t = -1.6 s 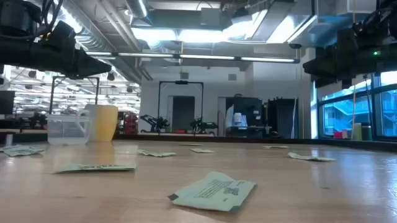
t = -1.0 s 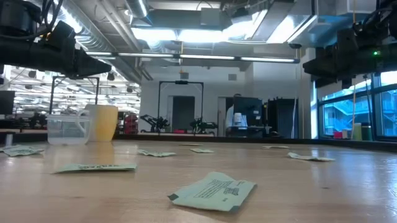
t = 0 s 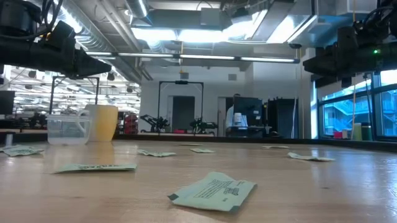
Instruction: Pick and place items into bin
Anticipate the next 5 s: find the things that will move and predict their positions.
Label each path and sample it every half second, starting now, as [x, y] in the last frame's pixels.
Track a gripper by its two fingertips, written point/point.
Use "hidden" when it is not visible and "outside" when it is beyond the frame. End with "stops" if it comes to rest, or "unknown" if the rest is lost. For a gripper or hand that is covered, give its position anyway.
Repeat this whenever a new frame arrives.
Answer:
robot's left gripper: [111, 70]/[111, 69] [111, 70]/[111, 69] [111, 70]/[111, 69] [111, 70]/[111, 69] [111, 70]/[111, 69] [111, 69]/[111, 68] [112, 68]/[112, 65] [112, 53]/[109, 43] [110, 59]/[103, 48] [70, 93]/[60, 85] [47, 130]/[36, 128]
robot's right gripper: [306, 68]/[308, 72] [306, 68]/[308, 72] [306, 68]/[308, 72] [306, 68]/[308, 72] [306, 69]/[308, 71] [306, 69]/[308, 71] [306, 68]/[308, 71] [307, 65]/[309, 68] [308, 57]/[310, 60] stops

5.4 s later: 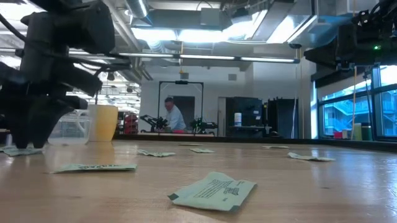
green sweetener packet: [24, 152] [25, 151] [29, 146] [45, 126] [61, 107] [65, 111] [67, 122] [68, 125] stops
robot's left gripper: [37, 148]/[22, 149] [31, 152]/[20, 153] [25, 153]/[21, 153] [24, 148]/[24, 148] [60, 103]/[60, 103] [70, 101]/[70, 101] [61, 113]/[62, 113] [61, 113]/[62, 114] [60, 100]/[60, 101] [46, 96]/[45, 95] [24, 115]/[24, 115]

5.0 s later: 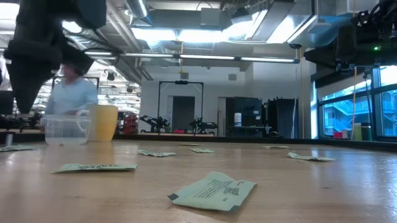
green sweetener packet: [15, 148] [15, 148] [12, 147] [16, 146] [42, 120] [74, 90] [80, 99] [74, 107] [65, 118] [63, 122] [63, 124]
robot's left gripper: [24, 115]/[24, 115] [15, 142]/[17, 144] [15, 149]/[16, 150] [15, 150]/[15, 150] [50, 116]/[50, 116] [98, 72]/[98, 72] [81, 93]/[81, 93] [70, 104]/[70, 104] [61, 111]/[61, 111] [62, 110]/[64, 111] [111, 81]/[113, 80]

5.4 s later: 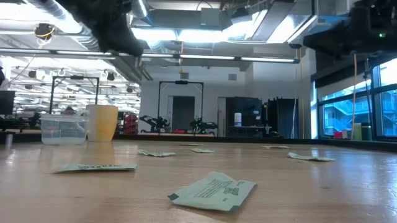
robot's left gripper: [142, 55]/[143, 52] [131, 49]/[132, 47] [128, 33]/[129, 30] [128, 32]/[128, 28] [121, 40]/[120, 36] [118, 44]/[117, 40] [118, 43]/[117, 39] [118, 45]/[117, 42] [118, 48]/[117, 44] [118, 48]/[117, 45] [118, 52]/[117, 48]
robot's right gripper: [307, 43]/[307, 46] [287, 51]/[287, 52] [279, 48]/[279, 50] [287, 53]/[282, 59] [295, 17]/[287, 27] outside/[390, 99] outside outside outside outside outside

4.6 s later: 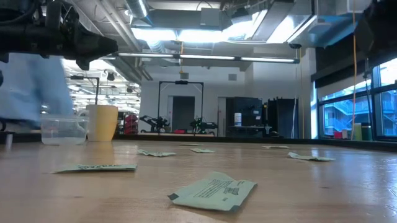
green sweetener packet: [310, 157] [310, 157] [310, 157] [310, 157] [310, 157] [310, 157] [310, 157] [310, 157] [310, 157] [307, 157] [311, 143]
robot's left gripper: [118, 48]/[117, 45] [118, 53]/[117, 49] [118, 53]/[117, 50] [118, 53]/[117, 50] [118, 53]/[117, 50] [118, 53]/[117, 50] [118, 53]/[117, 50] [118, 53]/[117, 50] [118, 54]/[117, 51] stops
robot's right gripper: outside outside outside outside outside outside [391, 92]/[391, 96] [308, 114]/[304, 114] [293, 154]/[287, 152] [293, 170]/[288, 167] [291, 167]/[290, 167]

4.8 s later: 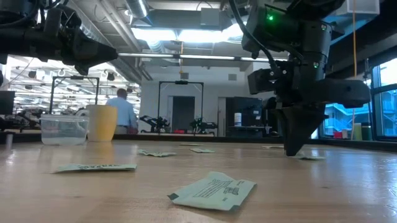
green sweetener packet: [304, 156] [321, 124] hidden hidden hidden hidden hidden hidden hidden hidden hidden
robot's right gripper: [292, 169]/[291, 169] [306, 124]/[306, 124] outside outside outside outside outside outside [316, 89]/[322, 90] [286, 105]/[291, 105] [285, 140]/[290, 139]

